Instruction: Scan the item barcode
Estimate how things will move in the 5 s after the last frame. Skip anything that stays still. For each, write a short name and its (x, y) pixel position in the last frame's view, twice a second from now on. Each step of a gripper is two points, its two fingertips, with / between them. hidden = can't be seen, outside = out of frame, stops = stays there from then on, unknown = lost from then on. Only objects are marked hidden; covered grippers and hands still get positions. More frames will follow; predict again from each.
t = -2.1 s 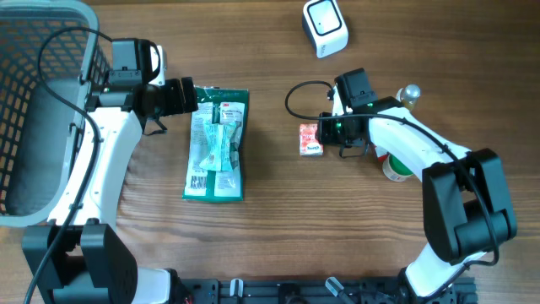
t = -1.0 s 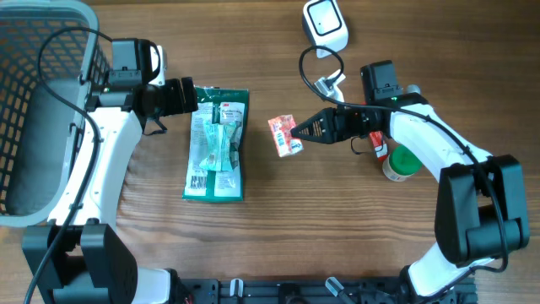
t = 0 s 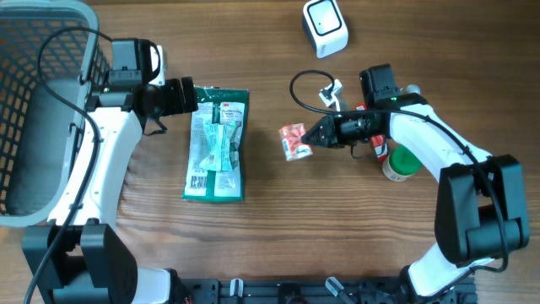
small red tissue pack: (295, 142) (318, 138) (325, 121) (333, 104) hidden hidden hidden hidden (338, 105) (340, 128) (341, 150)
robot's right gripper: (304, 140)/(304, 140) (322, 145)/(323, 145) (321, 145)/(322, 145) (338, 104)/(339, 104) outside outside (335, 2)/(335, 1) (330, 8)/(330, 7) (342, 107)/(343, 107) (344, 161)/(345, 161) (341, 162)/(344, 161)

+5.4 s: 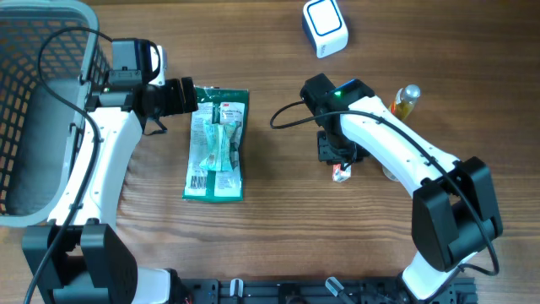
small red tissue pack: (342, 166) (338, 166) (357, 166) (357, 166) (358, 166) (360, 166) (363, 166) (364, 165) hidden hidden hidden
robot's left gripper: (153, 102)/(193, 95) (153, 102)/(193, 95) (153, 102)/(193, 95) (153, 102)/(193, 95) (153, 102)/(193, 95) (153, 102)/(193, 95) (153, 102)/(193, 95) (153, 102)/(193, 95) (153, 102)/(193, 95) (154, 101)/(194, 95) (197, 137)/(209, 134)
robot's right gripper: (340, 159)/(351, 158) (319, 162)/(320, 162) (346, 168)/(347, 168) (323, 159)/(323, 159) (308, 163)/(308, 163) (328, 170)/(328, 170) (330, 170)/(331, 170) (278, 166)/(289, 168) (251, 148)/(268, 151) (257, 150)/(275, 154) (243, 149)/(258, 151)

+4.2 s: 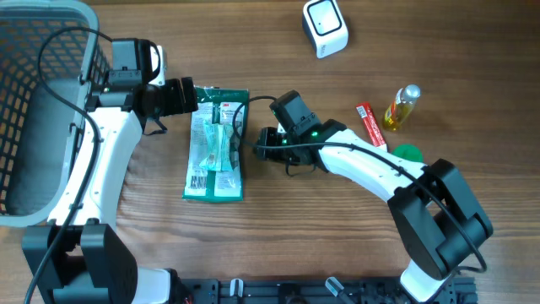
small light teal packet: (219, 147) (219, 147) (219, 147) (219, 147) (220, 147) (222, 147) (222, 146) (244, 149) (266, 152) (267, 155) (268, 157)
robot's left gripper: (153, 102)/(193, 95) (165, 115)/(190, 107) (194, 142)/(209, 137) (198, 150)/(208, 146) (198, 151)/(208, 147) (197, 151)/(209, 147) (198, 151)/(208, 148) (201, 138)/(211, 134) (209, 142)/(219, 138) (224, 142)/(233, 140) (223, 143)/(233, 140)
robot's right gripper: (256, 149)/(273, 153) (255, 149)/(268, 151) (238, 144)/(252, 145) (227, 138)/(240, 140) (223, 141)/(233, 143) (221, 140)/(232, 142) (224, 149)/(225, 150) (255, 142)/(257, 142) (272, 153)/(274, 154) (275, 157)/(276, 158) (265, 155)/(284, 162)

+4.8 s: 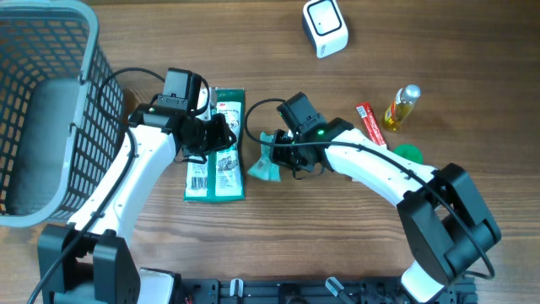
robot's left gripper: (223, 142)/(233, 140) (230, 143)/(230, 143) (254, 157)/(254, 157) (264, 157)/(264, 157) (264, 160)/(264, 160) (259, 159)/(259, 159) (251, 146)/(251, 146) (268, 161)/(268, 161) (269, 174)/(269, 174) (253, 165)/(253, 165) (249, 164)/(249, 164)
robot's right gripper: (271, 157)/(279, 160) (273, 155)/(292, 162) (297, 146)/(297, 147) (279, 144)/(279, 144) (276, 149)/(276, 149) (276, 151)/(276, 151) (274, 147)/(274, 147) (271, 129)/(271, 129) (267, 140)/(267, 140) (267, 140)/(267, 140) (276, 149)/(276, 149)

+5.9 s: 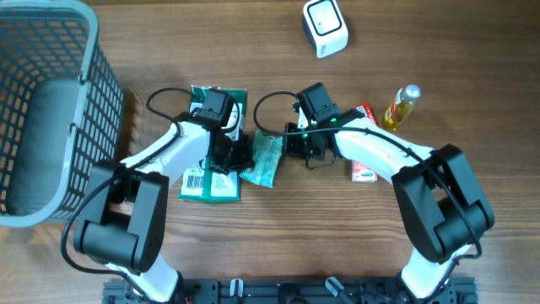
robot's left gripper: (251, 166)/(251, 166) (251, 165)/(252, 165) (251, 165)/(251, 165) (240, 136)/(241, 136) (251, 154)/(251, 154) (252, 141)/(252, 141) (260, 155)/(260, 155) (260, 155)/(260, 155) (260, 155)/(260, 155) (219, 116)/(222, 116) (162, 117)/(200, 109)
robot's right gripper: (284, 149)/(284, 150) (283, 149)/(283, 149) (285, 152)/(285, 152) (276, 143)/(290, 146) (270, 157)/(287, 162) (278, 150)/(294, 156) (279, 158)/(292, 163) (273, 155)/(282, 159) (276, 154)/(277, 155) stops

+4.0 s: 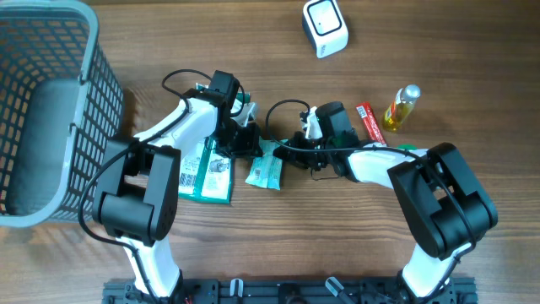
small light teal packet: (266, 163) (266, 163) (267, 162) (267, 162) (267, 163) (279, 161) (289, 153) hidden hidden (329, 1) (327, 12)
robot's left gripper: (260, 155)/(260, 155) (219, 116)/(222, 116) (162, 117)/(200, 109) stops
robot's right gripper: (276, 154)/(277, 155) (276, 154)/(277, 154) (276, 154)/(277, 154) (276, 154)/(277, 154) (277, 155)/(278, 156) (284, 158)/(285, 159) (299, 135)/(300, 135) (311, 112)/(313, 112) outside outside (313, 12)/(314, 11)

